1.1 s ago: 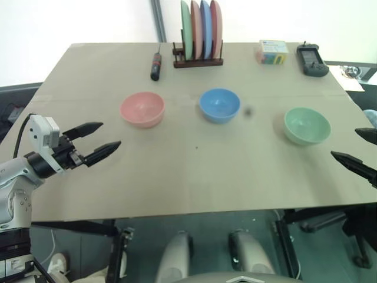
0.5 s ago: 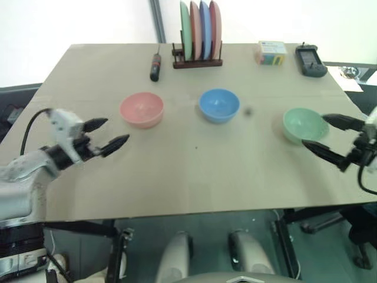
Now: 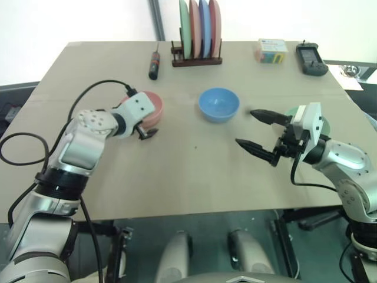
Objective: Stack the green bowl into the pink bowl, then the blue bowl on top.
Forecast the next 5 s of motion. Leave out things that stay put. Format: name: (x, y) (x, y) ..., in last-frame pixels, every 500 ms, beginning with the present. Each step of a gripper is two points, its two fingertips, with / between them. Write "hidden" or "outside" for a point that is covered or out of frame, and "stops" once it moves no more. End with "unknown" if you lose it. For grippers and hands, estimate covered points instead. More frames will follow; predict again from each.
pink bowl: (142, 110) (146, 112) (172, 124) (209, 141) (209, 141) (209, 141) (209, 141) (209, 141) (208, 141) (204, 141) (204, 141)
green bowl: (307, 126) (307, 126) (307, 126) (307, 126) (308, 126) (309, 125) (278, 129) (239, 134) (207, 139) (203, 140) (204, 140)
blue bowl: (219, 106) (219, 106) (219, 106) (219, 106) (219, 106) (219, 106) (219, 106) (219, 106) (218, 105) (211, 104) (218, 91)
left gripper: (145, 115)/(158, 130) (158, 124)/(162, 128) (182, 138)/(184, 142) (214, 154)/(209, 172) (196, 138)/(196, 163) (178, 121)/(183, 154) (167, 127)/(173, 158) (154, 135)/(160, 165) (141, 141)/(149, 170) (131, 143)/(143, 172) (128, 145)/(142, 173)
right gripper: (249, 112)/(235, 139) (244, 106)/(228, 133) (258, 108)/(240, 135) (289, 117)/(267, 141) (293, 122)/(278, 141) (297, 128)/(290, 140) (269, 120)/(262, 135) (237, 108)/(227, 131) (212, 98)/(202, 126) (221, 98)/(220, 124) (226, 104)/(222, 114)

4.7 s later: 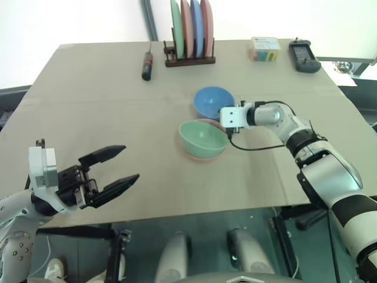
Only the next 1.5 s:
blue bowl: (214, 104) (221, 83) (212, 104) (207, 129)
left gripper: (126, 147)/(140, 175) (129, 143)/(143, 172) (133, 140)/(146, 168) (135, 141)/(148, 168)
right gripper: (221, 111)/(222, 121) (228, 100)/(221, 109) (218, 121)/(209, 131) (208, 129)/(205, 149)

